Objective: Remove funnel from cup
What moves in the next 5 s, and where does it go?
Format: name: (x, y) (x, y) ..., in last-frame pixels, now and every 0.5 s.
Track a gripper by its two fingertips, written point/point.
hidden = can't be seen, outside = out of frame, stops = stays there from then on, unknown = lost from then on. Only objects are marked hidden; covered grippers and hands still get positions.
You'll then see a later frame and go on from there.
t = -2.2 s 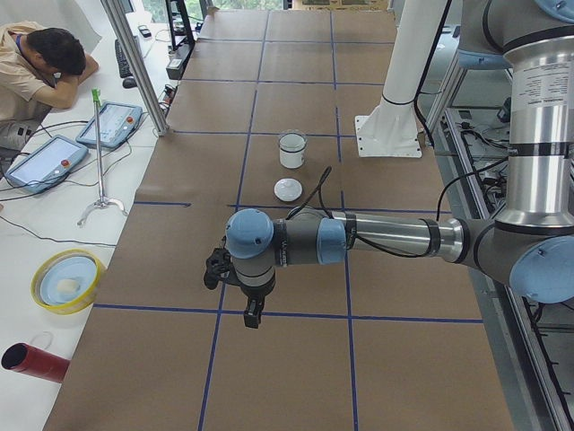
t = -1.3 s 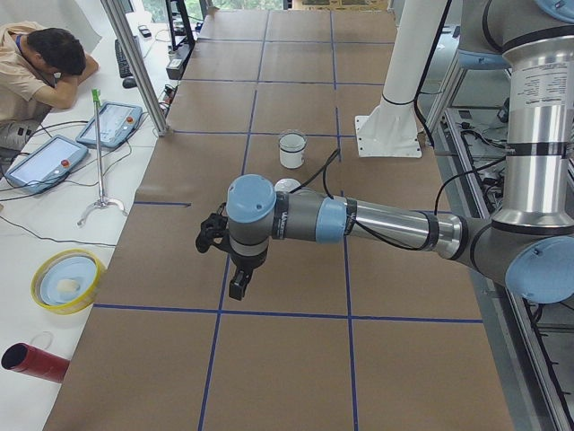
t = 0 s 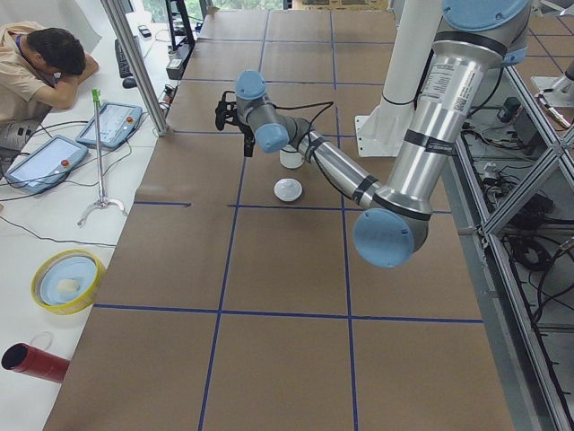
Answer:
clear glass funnel: hidden hidden hidden (292, 140) (289, 134) (285, 127) (264, 134) (237, 144) (213, 154) (212, 161) (211, 167)
robot's left gripper: (249, 155)/(253, 133) (277, 122)/(275, 106) (289, 131)/(286, 118) (292, 138)/(291, 129) (292, 134)/(292, 133) (287, 124)/(287, 123) (261, 98)/(261, 97) (226, 109)/(226, 108) (205, 143)/(205, 142) (202, 155)/(202, 154) (206, 156)/(202, 151)

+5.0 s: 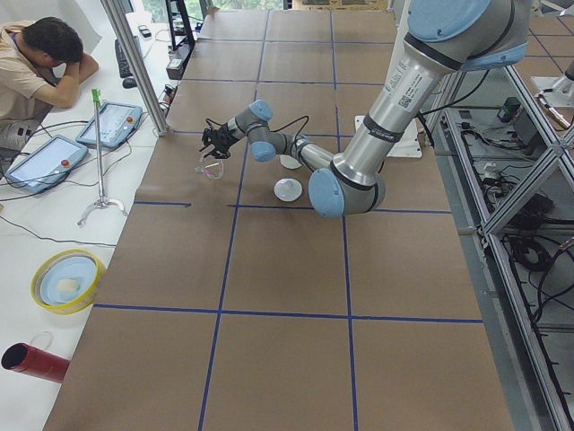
robot's left gripper: (205, 156)/(203, 153) (216, 148)/(208, 127) (235, 145)/(232, 123) (251, 154)/(257, 137) (271, 174)/(275, 156) (288, 185)/(288, 167) (289, 188)/(289, 171) (290, 193)/(290, 176) (290, 194)/(290, 177) (290, 190)/(289, 181) (290, 189)/(289, 181)

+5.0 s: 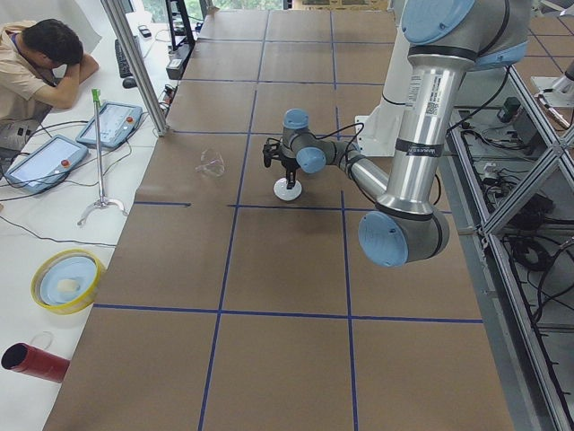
white round lid: (288, 189) (285, 177) (283, 165) (281, 154) (284, 148) (287, 142) (290, 137) (291, 138) stops
robot's left gripper: (290, 189)/(289, 181) (288, 188)/(288, 182) (283, 181)/(283, 174) (284, 149)/(284, 143) (294, 126)/(293, 120) (292, 132)/(291, 126) (292, 135)/(291, 129) (294, 137)/(293, 132) stops

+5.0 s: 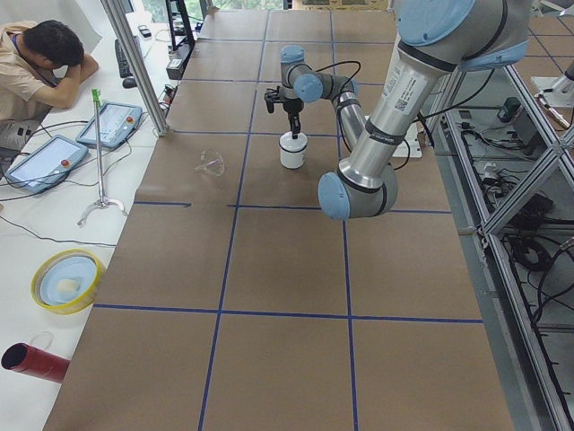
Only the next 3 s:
robot's left gripper: (295, 139)/(294, 134) (295, 139)/(293, 134) (293, 141)/(291, 131) (288, 142)/(289, 126) (263, 160)/(267, 142) (240, 217)/(248, 195) (252, 293)/(261, 263)

